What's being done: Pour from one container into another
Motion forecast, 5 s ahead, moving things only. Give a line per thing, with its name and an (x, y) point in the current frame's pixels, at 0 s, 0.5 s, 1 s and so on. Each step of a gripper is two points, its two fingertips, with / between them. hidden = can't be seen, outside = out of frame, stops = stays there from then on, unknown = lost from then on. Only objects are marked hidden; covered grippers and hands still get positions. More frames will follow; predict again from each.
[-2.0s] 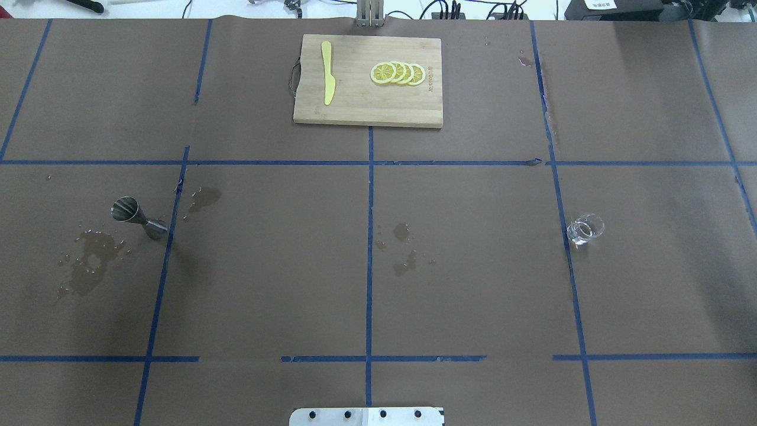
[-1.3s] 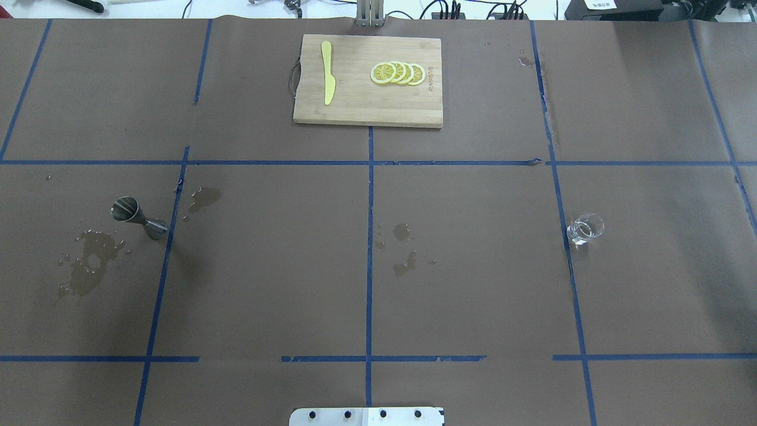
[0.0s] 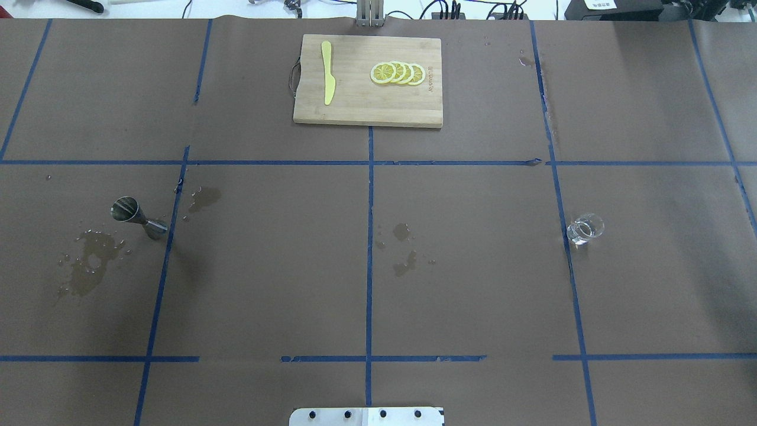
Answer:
robot's left gripper: outside outside outside outside outside outside (13, 133)/(55, 138) (102, 155)/(147, 156) (92, 166)/(138, 167) (51, 194)/(96, 195) (79, 210)/(124, 213)

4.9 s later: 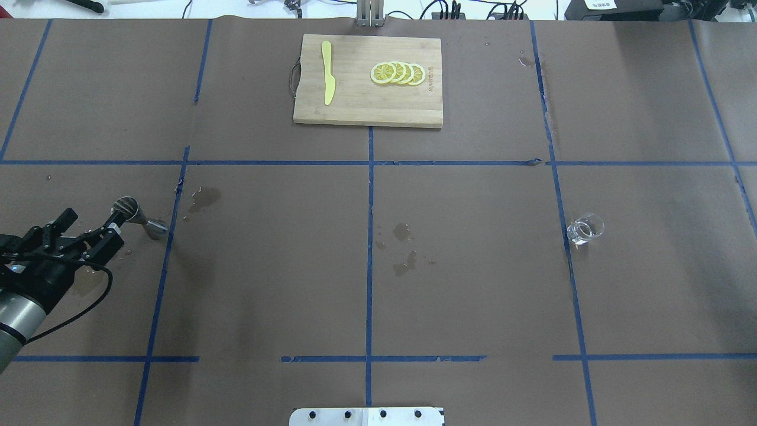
robot's left gripper: (74, 208)/(120, 211) (98, 215)/(144, 220) (117, 217)/(161, 223) (130, 220)/(173, 225) (128, 222)/(172, 227) (126, 221)/(169, 224) (121, 217)/(163, 218) (121, 215)/(160, 216) (127, 214)/(158, 215) (134, 212)/(159, 213) (136, 211)/(158, 212)

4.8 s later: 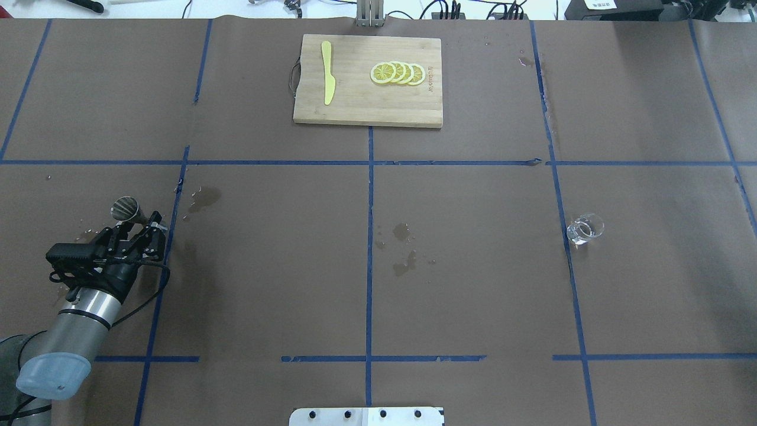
steel jigger: (140, 218) (137, 215) (134, 212) (142, 205) (170, 194) (203, 189) (214, 186) (219, 181) (223, 177) (228, 175) (229, 174)
robot's left gripper: (136, 211)/(159, 212) (137, 210)/(156, 211) (140, 207)/(150, 207) (142, 198)/(153, 199) (180, 188)/(191, 190) (211, 184)/(222, 186) (220, 180)/(231, 183) (223, 174)/(233, 177) (230, 171)/(240, 174) (234, 169)/(245, 172) (236, 168)/(246, 171)
robot's right gripper: outside outside outside outside (710, 161)/(748, 154) (636, 159)/(672, 156) (586, 187)/(626, 180) (558, 222)/(604, 214) (571, 222)/(618, 223) (576, 224)/(622, 228) (571, 228)/(616, 232)

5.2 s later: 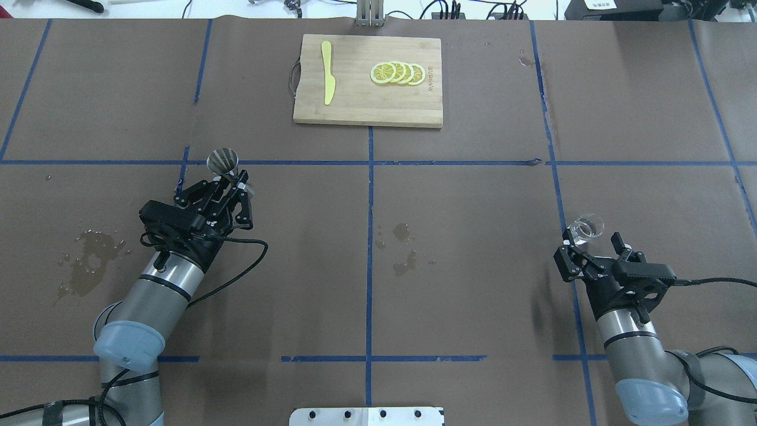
steel jigger: (229, 174) (229, 174) (229, 174) (229, 174) (229, 173) (229, 173) (229, 173) (229, 173) (229, 172) (228, 172) (248, 176)
small clear glass cup: (585, 230) (585, 230) (585, 230) (585, 230) (585, 230) (585, 230) (585, 230) (585, 229) (583, 224) (582, 220) (550, 206)
robot's left gripper: (236, 168)/(247, 171) (236, 168)/(247, 171) (236, 168)/(247, 171) (236, 168)/(247, 171) (236, 167)/(246, 171) (235, 167)/(246, 170) (235, 167)/(246, 170) (236, 167)/(246, 170) (236, 166)/(246, 169) (242, 169)/(252, 173) (269, 170)/(278, 175)
robot's right gripper: (566, 230)/(611, 233) (556, 234)/(601, 237) (553, 232)/(596, 235) (559, 228)/(601, 231) (563, 225)/(603, 229) (562, 225)/(601, 229) (563, 224)/(599, 228) (569, 224)/(592, 226) (566, 218)/(590, 220) (554, 210)/(579, 210) (515, 198)/(541, 195)

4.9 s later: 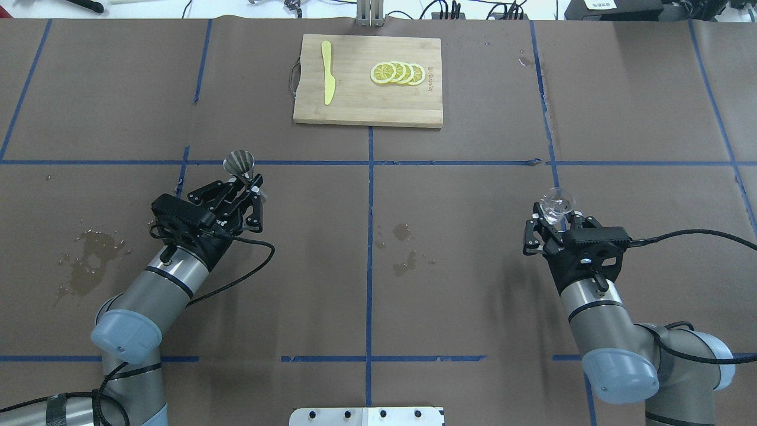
steel jigger: (245, 176) (277, 173) (302, 185) (325, 198) (342, 210) (351, 211) (358, 209) (364, 208) (369, 209) (374, 208) (378, 208)
small clear glass cup: (556, 207) (505, 199) (469, 200) (435, 203) (412, 199) (401, 183) (396, 179) stops
robot's left gripper: (265, 171)/(274, 175) (287, 169)/(296, 174) (298, 172)/(307, 178) (325, 191)/(334, 198) (344, 203)/(352, 210) (353, 204)/(361, 211) (362, 203)/(370, 211) (368, 203)/(376, 211) (371, 204)/(380, 211) (375, 203)/(383, 210) (378, 202)/(386, 209)
robot's right gripper: (519, 198)/(546, 196) (482, 196)/(509, 191) (448, 200)/(475, 192) (415, 206)/(443, 196) (396, 204)/(425, 192) (389, 192)/(417, 180) (385, 184)/(412, 170) (385, 181)/(411, 167) (387, 182)/(413, 167) stops

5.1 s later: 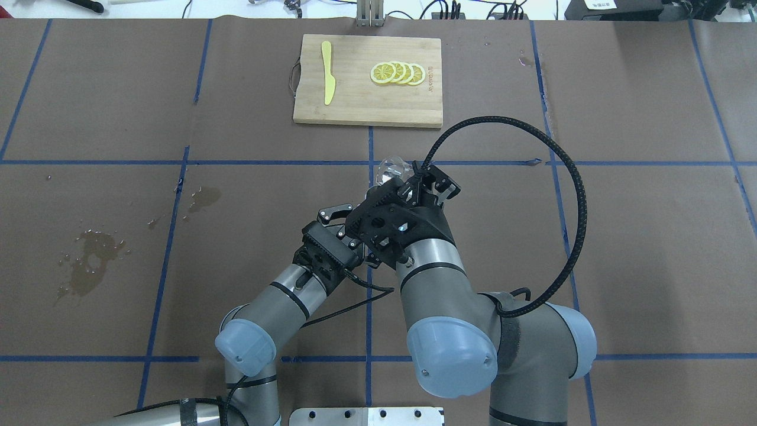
robot's right gripper: (392, 181)/(414, 162) (396, 177)/(416, 157) (400, 176)/(418, 154) (404, 174)/(420, 151) (407, 171)/(420, 148) (407, 168)/(417, 144) (411, 165)/(418, 140) (412, 163)/(418, 138) (410, 161)/(416, 136) (402, 166)/(418, 142) (401, 166)/(426, 148)

